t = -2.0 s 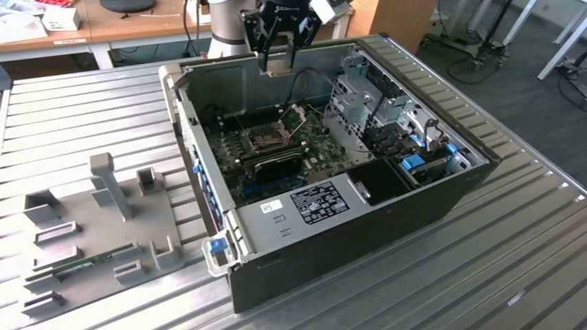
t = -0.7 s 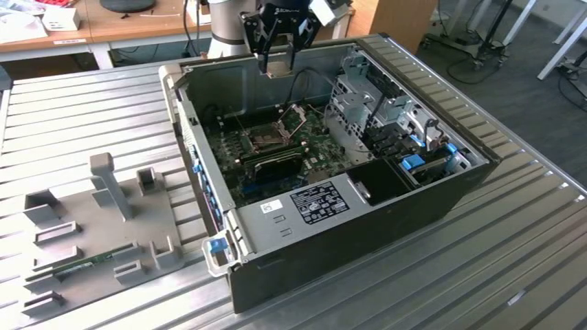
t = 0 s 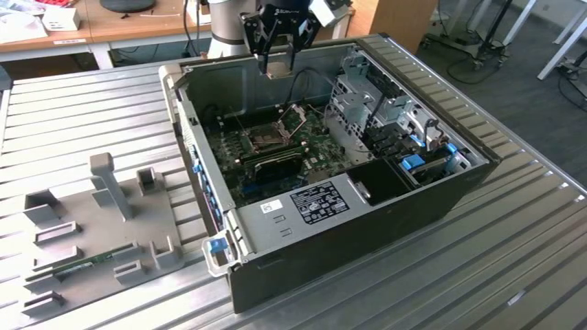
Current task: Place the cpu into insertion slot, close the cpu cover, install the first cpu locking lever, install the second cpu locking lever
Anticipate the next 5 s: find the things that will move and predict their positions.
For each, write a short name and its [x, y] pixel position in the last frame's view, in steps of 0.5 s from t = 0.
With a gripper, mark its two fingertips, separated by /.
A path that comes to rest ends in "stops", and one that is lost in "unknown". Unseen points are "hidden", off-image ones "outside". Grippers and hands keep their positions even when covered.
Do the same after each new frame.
square silver CPU: [278, 70] [278, 71] [278, 74] [277, 77] [276, 81] [275, 84] stops
gripper: [286, 69]/[264, 72] [286, 70]/[264, 73] [286, 72]/[264, 75] [284, 76]/[263, 80] [284, 80]/[263, 84] [283, 83]/[262, 87] stops

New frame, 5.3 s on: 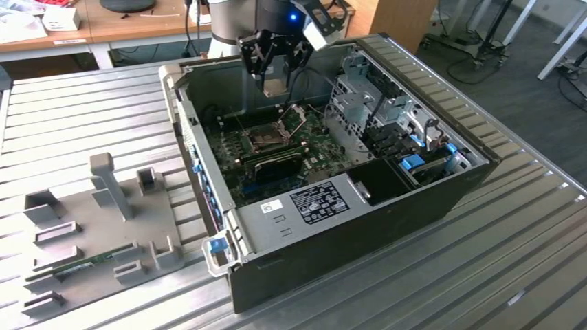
square silver CPU: [275, 87] [275, 90] [274, 91] [274, 92] [274, 93] [274, 94] [274, 98] [273, 101] stops
gripper: [283, 85]/[262, 89] [283, 87]/[262, 91] [283, 89]/[262, 93] [282, 90]/[262, 94] [282, 90]/[262, 94] [282, 91]/[262, 95] [282, 95]/[262, 99] [281, 98]/[261, 103] stops

